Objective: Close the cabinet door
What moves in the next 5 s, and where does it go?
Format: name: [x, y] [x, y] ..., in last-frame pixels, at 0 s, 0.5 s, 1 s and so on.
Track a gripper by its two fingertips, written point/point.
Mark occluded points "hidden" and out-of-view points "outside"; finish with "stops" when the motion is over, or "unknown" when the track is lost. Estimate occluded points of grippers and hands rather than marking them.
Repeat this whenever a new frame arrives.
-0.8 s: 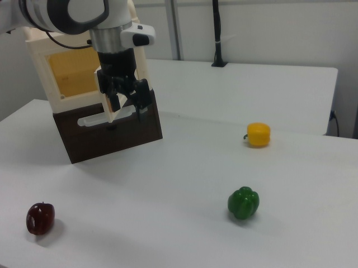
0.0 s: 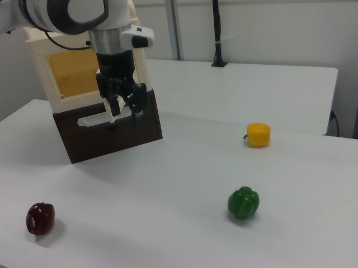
cream cabinet door with orange handle: [120, 78] [120, 78] [120, 78] [120, 78] [117, 78] [109, 76] [102, 75] [97, 73] [96, 70] stops
gripper: [138, 124]/[118, 115] [129, 123]/[128, 123] [134, 119]/[134, 119] [143, 113]/[143, 114] [139, 102]/[139, 102] [115, 97]/[115, 97] [93, 93]/[92, 93] [74, 91]/[74, 91] [69, 84]/[68, 84] [72, 80]/[71, 81] [74, 80]/[73, 80]

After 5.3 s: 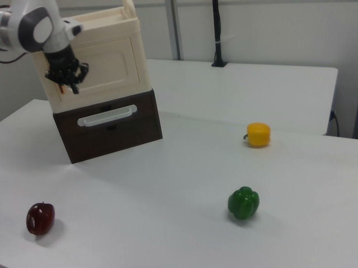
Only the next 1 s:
gripper: [78, 92]/[77, 92] [122, 112]/[120, 112] [146, 122]/[132, 117]

